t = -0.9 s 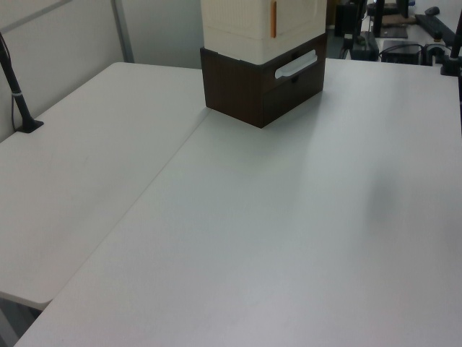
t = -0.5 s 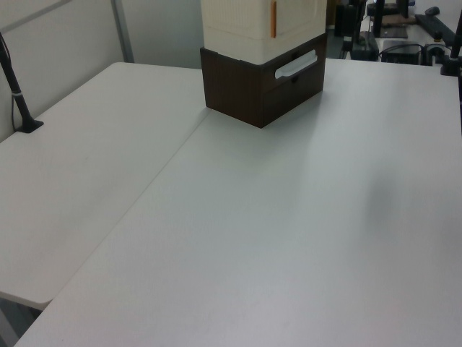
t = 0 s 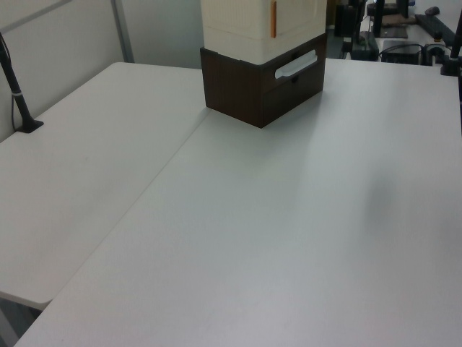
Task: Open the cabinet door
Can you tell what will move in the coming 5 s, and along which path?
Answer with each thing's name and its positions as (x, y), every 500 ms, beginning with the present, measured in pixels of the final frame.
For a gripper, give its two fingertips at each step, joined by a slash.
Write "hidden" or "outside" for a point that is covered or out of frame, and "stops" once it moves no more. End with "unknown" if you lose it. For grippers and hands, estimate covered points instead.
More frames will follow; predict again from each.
gripper: (356, 36)/(348, 49) (355, 35)/(348, 48) (339, 20)/(333, 33) outside/(315, 10) outside/(294, 8) (293, 1)/(282, 8) (284, 2)/(273, 8) (281, 3)/(270, 8) (276, 5)/(273, 6) (279, 6)/(276, 7) (293, 7)/(290, 8)

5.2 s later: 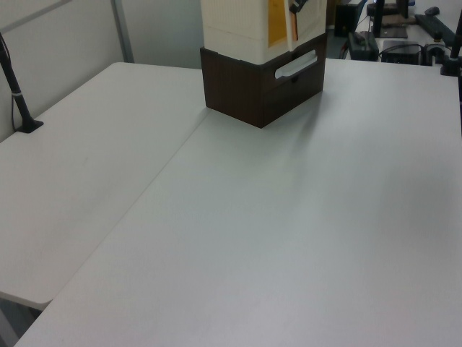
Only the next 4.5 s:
cream cabinet door with orange handle: (304, 14) (317, 14) (334, 14) (347, 12) (358, 10) (362, 8) stops
gripper: (296, 7)/(294, 9) (327, 7)/(321, 11) (365, 7)/(355, 16) (392, 3)/(378, 12) outside/(407, 3) outside outside outside/(359, 0) (350, 28)/(340, 37) (347, 38)/(338, 51)

